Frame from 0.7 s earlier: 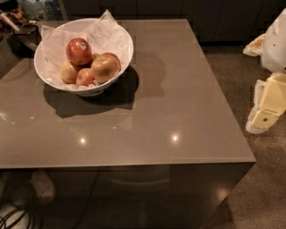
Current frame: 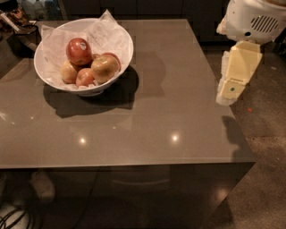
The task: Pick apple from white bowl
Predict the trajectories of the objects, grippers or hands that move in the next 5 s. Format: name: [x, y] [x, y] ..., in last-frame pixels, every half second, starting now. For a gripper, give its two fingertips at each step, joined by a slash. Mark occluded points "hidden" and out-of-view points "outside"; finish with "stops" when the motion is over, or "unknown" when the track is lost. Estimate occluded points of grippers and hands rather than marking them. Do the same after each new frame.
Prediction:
robot gripper: [224, 102]/[219, 31] [204, 100]/[201, 32] [184, 98]/[182, 32] [167, 94]/[167, 31] [156, 89]/[157, 27] [126, 67]/[128, 17] [117, 64]/[119, 18] [107, 61]/[109, 20] [103, 61]/[106, 26] [99, 63]/[106, 33] [99, 67]/[107, 39]

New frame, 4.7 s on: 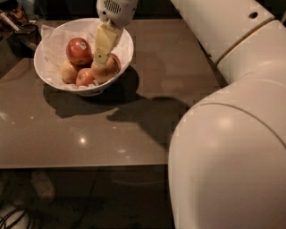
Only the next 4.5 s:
yellow-red apple: [105, 68] [105, 69] [105, 69] [105, 69] [104, 70] [104, 70] [103, 68] [101, 64] [100, 61] [97, 58]
robot gripper: [99, 64]/[106, 36] [98, 68]/[107, 41] [98, 72]/[108, 47] [98, 75]/[109, 51] [100, 76]/[109, 54] [101, 77]/[109, 56] [100, 76]/[108, 56] [98, 72]/[106, 53] [96, 69]/[105, 51] [95, 66]/[103, 48]

